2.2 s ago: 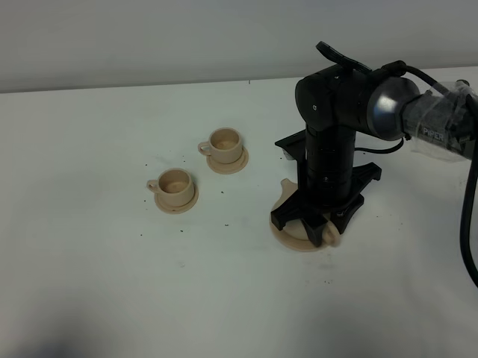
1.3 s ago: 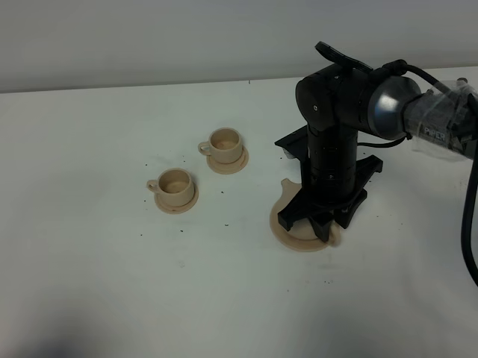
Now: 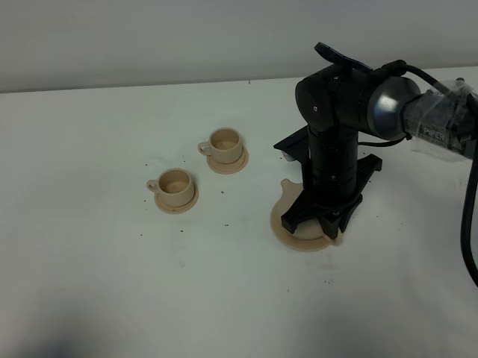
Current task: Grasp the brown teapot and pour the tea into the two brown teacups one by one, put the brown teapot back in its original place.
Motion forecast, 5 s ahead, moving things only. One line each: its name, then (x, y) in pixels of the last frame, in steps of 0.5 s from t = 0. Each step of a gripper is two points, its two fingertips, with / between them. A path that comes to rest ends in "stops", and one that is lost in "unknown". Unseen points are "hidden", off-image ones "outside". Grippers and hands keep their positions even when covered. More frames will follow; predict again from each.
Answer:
brown teapot: (306, 212) (306, 212) (306, 212) (306, 212) (306, 210) (307, 204) (307, 193) (303, 166) (300, 146) (300, 136) (278, 132)
black robot gripper: (333, 239)/(343, 233) (335, 239)/(344, 232) (335, 239)/(344, 232) (335, 239)/(344, 232) (334, 236)/(343, 229) (334, 227)/(343, 220) (334, 217)/(344, 210) (332, 189)/(341, 182) (329, 164)/(337, 157) (328, 146)/(335, 139) (308, 140)/(314, 133)

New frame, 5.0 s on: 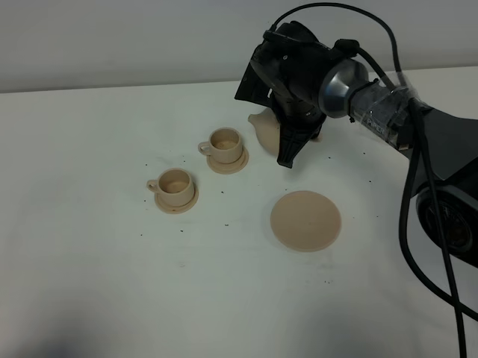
brown teapot: (279, 132) (269, 130) (260, 126) (260, 125) (259, 123) (259, 120) (258, 116) (258, 111) (258, 108) stops
black robot gripper: (308, 140)/(314, 133) (298, 135)/(304, 128) (291, 128)/(295, 122) (291, 123)/(294, 116) (289, 118)/(292, 112) (288, 112)/(291, 105) (286, 105)/(289, 98) (285, 97)/(288, 91) (284, 94)/(287, 87) stops

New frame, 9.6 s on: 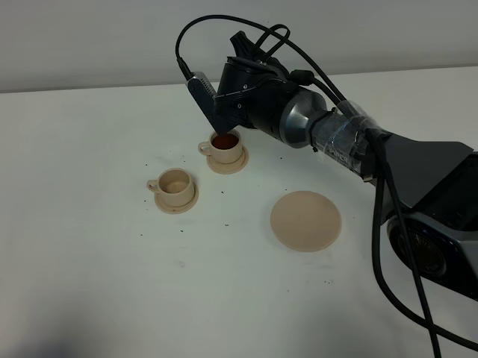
brown teapot: (250, 106) (252, 109) (254, 117) (255, 107) (251, 114) (258, 111) (245, 115) (232, 120) (215, 133) (203, 146) (203, 151)
black robot gripper: (275, 91)/(278, 84) (278, 95)/(281, 89) (282, 107)/(285, 101) (287, 101)/(290, 95) (284, 117)/(289, 110) (290, 121)/(297, 114) (278, 128)/(285, 120) (264, 135)/(272, 127) (249, 142)/(255, 135) (236, 148)/(241, 141) (235, 147)/(238, 139)

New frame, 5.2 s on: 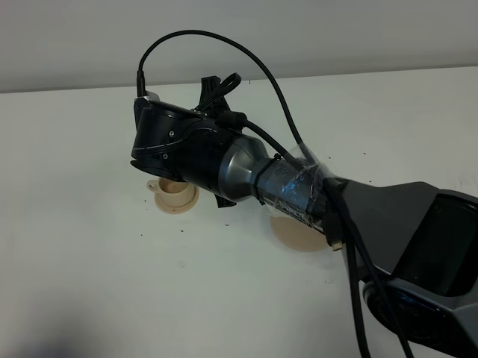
black robot gripper: (234, 146)/(237, 139) (236, 145)/(238, 138) (236, 143)/(238, 136) (239, 139)/(238, 131) (242, 138)/(240, 129) (237, 145)/(233, 136) (234, 144)/(230, 135) (233, 142)/(228, 133) (231, 139)/(227, 130) (231, 137)/(226, 128) (231, 135)/(226, 126)

